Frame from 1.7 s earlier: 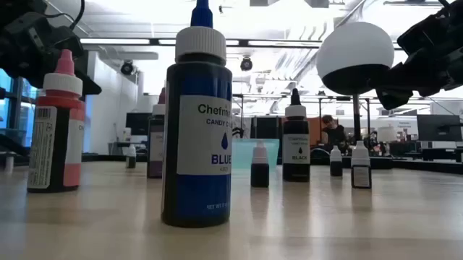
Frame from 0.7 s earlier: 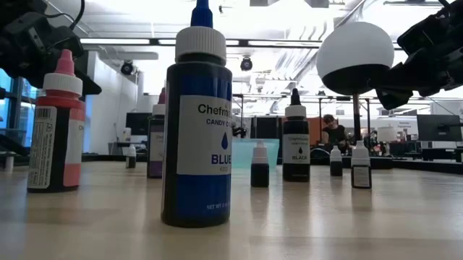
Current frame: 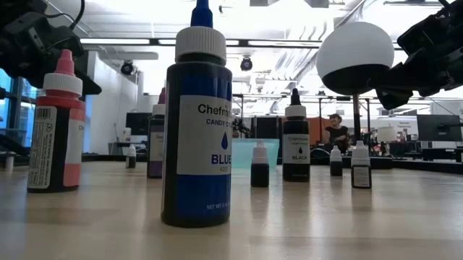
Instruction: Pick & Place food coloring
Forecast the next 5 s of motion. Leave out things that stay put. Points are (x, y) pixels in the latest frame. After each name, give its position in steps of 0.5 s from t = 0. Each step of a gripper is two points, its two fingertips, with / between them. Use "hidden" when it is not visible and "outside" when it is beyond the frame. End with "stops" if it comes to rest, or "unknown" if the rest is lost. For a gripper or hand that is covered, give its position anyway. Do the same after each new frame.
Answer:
robot's right gripper: (370, 85)/(369, 86) (370, 85)/(369, 86) (373, 68)/(372, 69) (369, 29)/(365, 34) (345, 10)/(330, 29) (323, 87)/(306, 104) (302, 97)/(289, 112) (299, 114)/(284, 123) (296, 122)/(283, 130) (301, 126)/(292, 132) (294, 123)/(287, 129)

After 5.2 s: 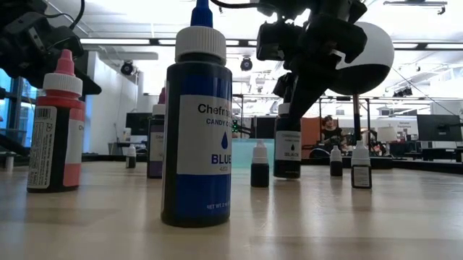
black food coloring bottle: (289, 135) (252, 63) (251, 81) (249, 99) (249, 121) (256, 136) (260, 142) stops
robot's right gripper: (292, 122)/(286, 128) (253, 48)/(251, 57) (235, 16)/(241, 22) (234, 66)/(240, 70) (245, 118)/(251, 119) (254, 136)/(261, 137) (252, 141)/(260, 143) (261, 126)/(271, 127) (258, 102)/(269, 105) outside/(237, 9) outside

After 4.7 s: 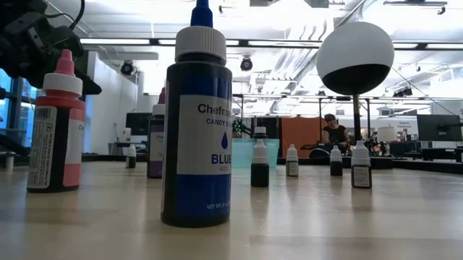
blue food coloring bottle: (198, 120) (198, 120) (198, 120) (198, 120) (198, 120) (198, 120) (198, 120) (199, 120) (199, 113) (207, 59) (219, 24)
robot's right gripper: outside outside/(236, 12) (339, 5)/(288, 46) (306, 2)/(254, 35) (276, 28)/(224, 61) (240, 20)/(206, 53) (224, 35)/(188, 72) (208, 87)/(178, 108) (209, 91)/(187, 110) outside/(185, 25) outside/(228, 9)

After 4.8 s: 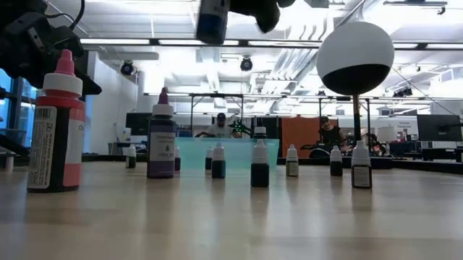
blue food coloring bottle: (215, 9) (226, 47) (237, 85) (247, 123) (250, 128) (252, 132) (255, 142) hidden hidden hidden hidden
robot's right gripper: outside/(212, 1) (227, 26)/(232, 31) (223, 78)/(230, 81) (240, 120)/(248, 122) (247, 133)/(255, 135) (248, 127)/(256, 129) (248, 137)/(256, 139) (252, 140)/(260, 142) (251, 140)/(259, 142) (250, 141)/(261, 144) (248, 133)/(260, 136)

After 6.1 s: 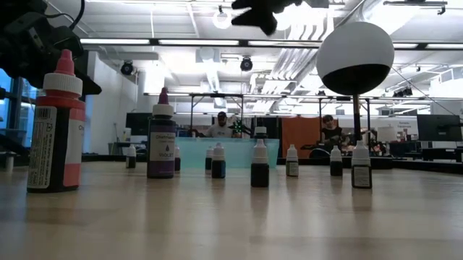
violet food coloring bottle: (161, 136) (161, 136) (161, 136) (161, 136) (161, 136) (161, 136) (161, 135) (161, 133) (161, 132) (159, 120) (149, 70)
robot's right gripper: (231, 7)/(231, 21) outside (185, 48)/(181, 62) (169, 100)/(167, 106) (157, 101)/(157, 107) (159, 107)/(159, 112) (159, 112)/(160, 116) (161, 113)/(161, 117) (161, 114)/(161, 116) (157, 101)/(158, 105) (144, 36)/(147, 45)

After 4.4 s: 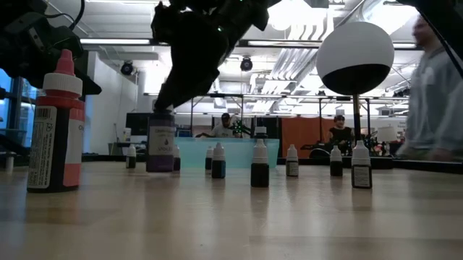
violet food coloring bottle: (161, 130) (151, 80) (142, 31) (153, 2) (188, 20) (219, 66) (241, 110) (251, 131) hidden hidden hidden
robot's right gripper: (159, 106)/(160, 110) (147, 54)/(150, 61) outside outside (186, 2)/(192, 6) (217, 57)/(223, 58) (239, 107)/(244, 108) (249, 129)/(255, 129) (249, 130)/(255, 130) (256, 133)/(262, 133) (254, 132)/(261, 133)

